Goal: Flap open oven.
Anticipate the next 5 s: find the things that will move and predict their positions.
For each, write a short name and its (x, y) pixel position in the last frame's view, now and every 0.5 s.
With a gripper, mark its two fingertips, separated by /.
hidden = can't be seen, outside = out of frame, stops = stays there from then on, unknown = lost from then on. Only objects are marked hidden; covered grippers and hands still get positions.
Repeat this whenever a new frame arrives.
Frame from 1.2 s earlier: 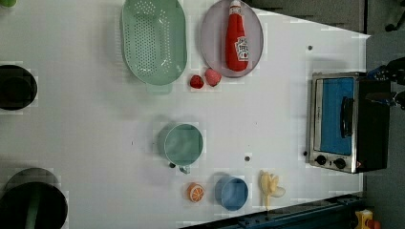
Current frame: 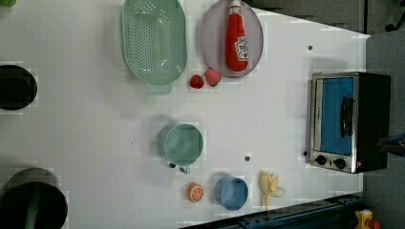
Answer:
blue toaster oven door: (336, 116) (336, 116) (336, 116) (336, 116) (336, 116) (336, 116) (335, 116) (331, 116) (321, 116) (310, 115) (304, 115)
robot gripper: (378, 142)/(381, 149) (374, 135)/(377, 140) (369, 128)/(373, 131) (364, 124)/(367, 127) (358, 122)/(361, 125) (353, 120)/(355, 123) (346, 119)/(348, 122) (335, 119)/(337, 121) (314, 118)/(316, 120) (297, 118)/(299, 121) (289, 118)/(291, 120)

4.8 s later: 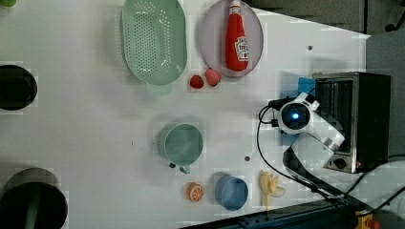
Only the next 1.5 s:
robot gripper: (289, 118)/(291, 121) (288, 116)/(290, 119) (296, 108)/(298, 112) (359, 97)/(361, 102)

